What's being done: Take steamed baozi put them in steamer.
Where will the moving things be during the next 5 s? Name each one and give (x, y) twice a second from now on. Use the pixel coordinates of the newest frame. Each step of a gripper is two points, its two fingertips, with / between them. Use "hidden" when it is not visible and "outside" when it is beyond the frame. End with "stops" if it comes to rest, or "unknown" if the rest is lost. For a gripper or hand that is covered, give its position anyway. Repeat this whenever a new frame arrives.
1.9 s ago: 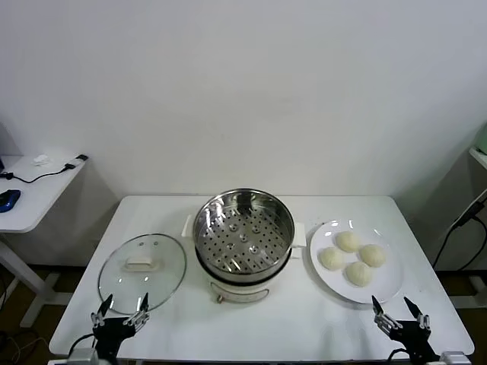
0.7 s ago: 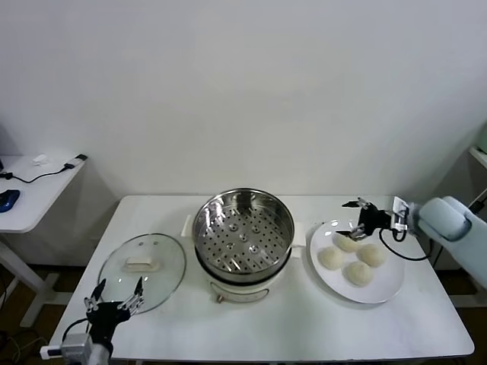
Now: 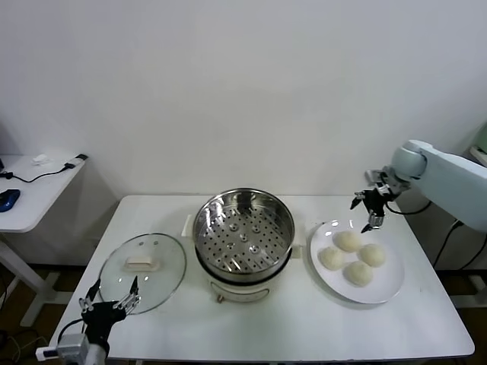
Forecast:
white baozi: (348, 241) (347, 241) (347, 241) (346, 240) (348, 235) (309, 220) (259, 205) (250, 209) (248, 215) stops
robot's left gripper: (98, 281)/(134, 277) (97, 283)/(133, 280) (97, 288)/(133, 284) (99, 289)/(135, 285) (98, 290)/(134, 286) (103, 286)/(139, 284) (104, 287)/(140, 285) stops
robot's right gripper: (355, 210)/(365, 233) (351, 218)/(358, 240) (350, 225)/(356, 248) (349, 230)/(352, 249) (349, 223)/(353, 240) (300, 167)/(311, 185) (239, 195)/(261, 206) (241, 208)/(263, 214) (238, 211)/(258, 216) (235, 207)/(262, 215) (277, 172)/(302, 189)

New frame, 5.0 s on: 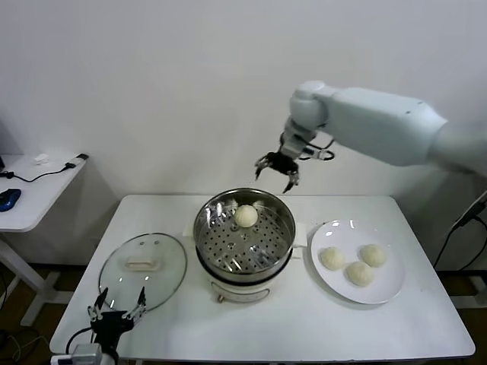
white baozi: (331, 258) (331, 258) (331, 258) (331, 258) (331, 256) (317, 250) (283, 236) (248, 222) (231, 220) (225, 225) (220, 231)
robot's right gripper: (277, 172)/(302, 189) (336, 216)/(351, 242) (344, 243)/(351, 270) (339, 243)/(342, 268) (333, 246)/(335, 267) (334, 234)/(338, 253) (307, 181)/(310, 201) (247, 198)/(250, 220) (223, 214)/(225, 236) (220, 220)/(221, 243) (220, 205)/(222, 232)

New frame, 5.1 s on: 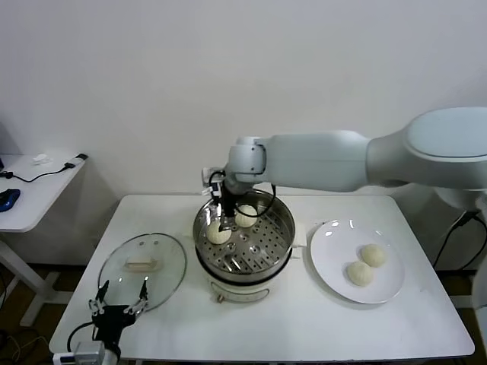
white baozi: (359, 273) (359, 273) (359, 273) (359, 273) (359, 273) (358, 271) (356, 255) (294, 191) (246, 238) (244, 259) (242, 263)
robot's right gripper: (225, 200)/(228, 227) (308, 191)/(318, 218) (360, 235)/(371, 263) (367, 252)/(374, 280) (365, 261)/(370, 287) (360, 261)/(363, 282) (355, 239)/(360, 257) (281, 184)/(297, 200) (234, 236)/(257, 242) (233, 259)/(255, 261) (226, 260)/(257, 262)

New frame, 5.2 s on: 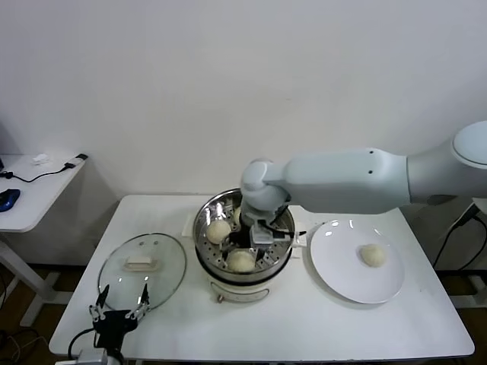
white baozi: (373, 255) (373, 255) (373, 255) (373, 255) (373, 255) (373, 254) (370, 245) (337, 206) (283, 211) (270, 227) (270, 233)
robot's right gripper: (226, 253)/(258, 256) (270, 190)/(297, 208) (356, 195)/(370, 221) (385, 222)/(394, 248) (383, 235)/(391, 260) (374, 241)/(381, 265) (377, 239)/(383, 257) (335, 192)/(338, 212) (278, 201)/(282, 223) (273, 219)/(277, 240) (273, 223)/(277, 247)

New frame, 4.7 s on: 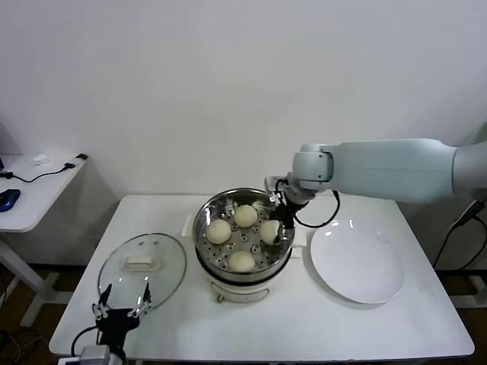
robot's left gripper: (109, 285)/(146, 283) (109, 284)/(145, 282) (105, 277)/(142, 275) (97, 262)/(134, 259) (92, 250)/(130, 248) (79, 246)/(118, 252) (95, 255)/(118, 270) (118, 263)/(129, 278) (125, 254)/(133, 269) (128, 246)/(135, 260) (131, 252)/(133, 257)
robot's right gripper: (274, 221)/(278, 243) (271, 221)/(276, 248) (262, 200)/(263, 226) (293, 134)/(278, 156) (344, 149)/(318, 161) (386, 238)/(357, 241) (397, 257)/(366, 257) (399, 259)/(366, 258) (404, 263)/(371, 262) (404, 264)/(370, 262) (400, 263)/(367, 262)

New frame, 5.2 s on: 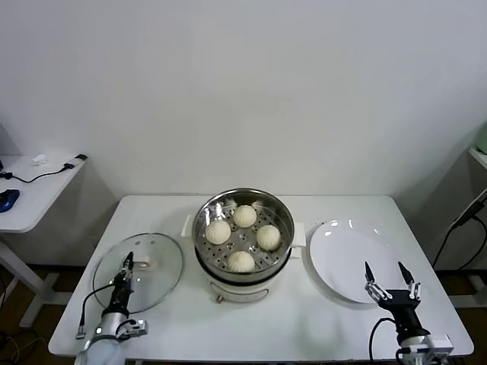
glass lid with white handle: (139, 273) (117, 251) (129, 229) (169, 221) (214, 220) (239, 223) (243, 228) stops
robot's left gripper: (130, 253)/(131, 255) (105, 236)/(106, 238) (102, 201)/(104, 203) (150, 194)/(151, 196) (198, 193)/(198, 195) (227, 195)/(228, 197) (234, 200)/(234, 202) (233, 203)/(233, 205) (233, 205)/(233, 207) (234, 207)/(234, 210) (236, 199)/(238, 215)
robot's right gripper: (399, 263)/(365, 262) (395, 262)/(362, 262) (389, 260)/(355, 261) (387, 264)/(354, 266) (392, 269)/(359, 270) (398, 274)/(365, 274) (403, 276)/(369, 276) (405, 276)/(371, 276) (405, 275)/(371, 275) (403, 274)/(368, 275) (400, 273)/(366, 275)

